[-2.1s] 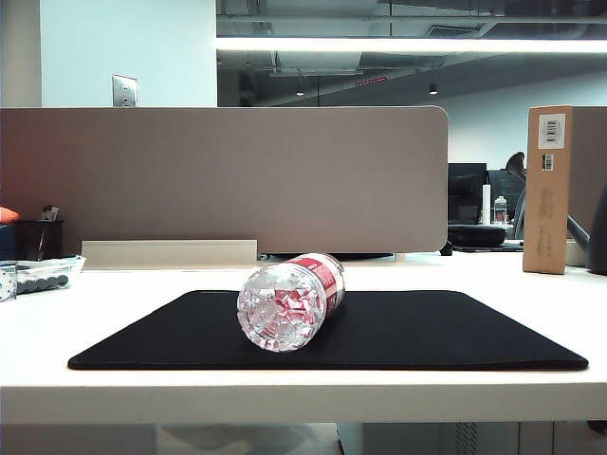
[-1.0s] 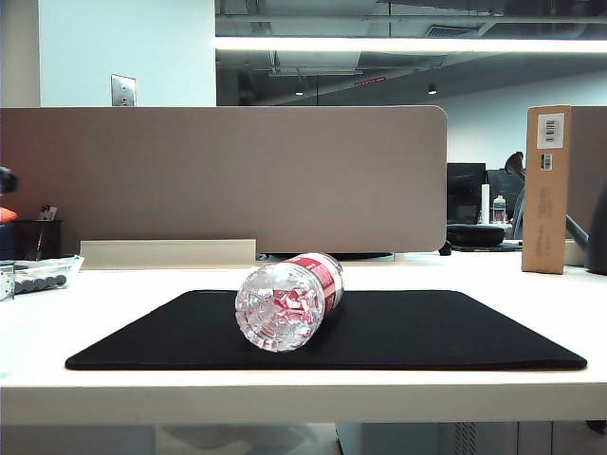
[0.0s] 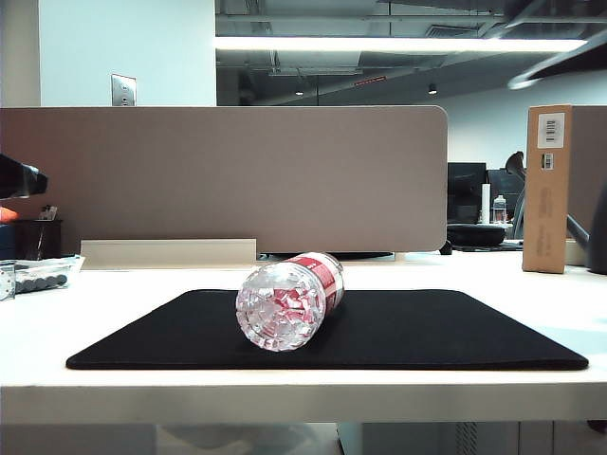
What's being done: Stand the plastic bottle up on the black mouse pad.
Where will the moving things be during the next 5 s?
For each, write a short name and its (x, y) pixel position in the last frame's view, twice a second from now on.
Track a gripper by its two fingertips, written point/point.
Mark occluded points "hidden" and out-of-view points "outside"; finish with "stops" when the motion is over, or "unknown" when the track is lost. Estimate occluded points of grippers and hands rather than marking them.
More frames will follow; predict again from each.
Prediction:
clear plastic water bottle with red label: (291, 300) (291, 300) (291, 301) (292, 302) (314, 303) (341, 305) (342, 258) (345, 180) (353, 170) (353, 196) (349, 204)
robot's right gripper: (486, 42)/(513, 83) (312, 152)/(351, 179) (294, 228)/(339, 245) (281, 265)/(334, 283) (280, 285)/(336, 300) (304, 296)/(336, 303) (297, 207)/(323, 214) (316, 136)/(340, 148) (339, 117)/(364, 122) (329, 159)/(353, 161) (325, 164)/(355, 169)

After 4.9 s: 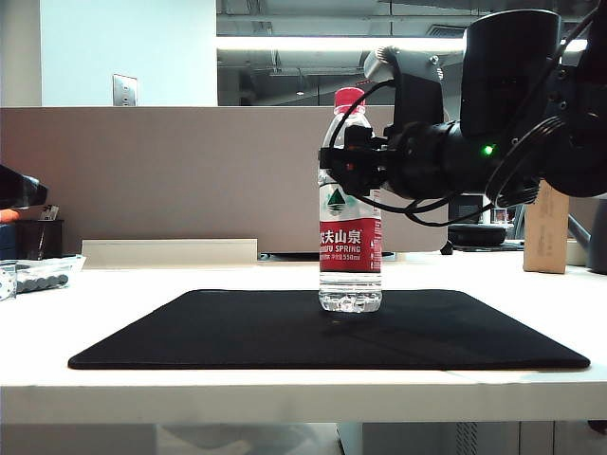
robot's left gripper: (44, 197)/(44, 197) (44, 197)/(44, 197) (43, 191)/(43, 191) outside outside stops
robot's right gripper: (328, 165)/(352, 169) (310, 159)/(365, 169) (316, 89)/(376, 105) outside outside outside outside outside outside outside outside

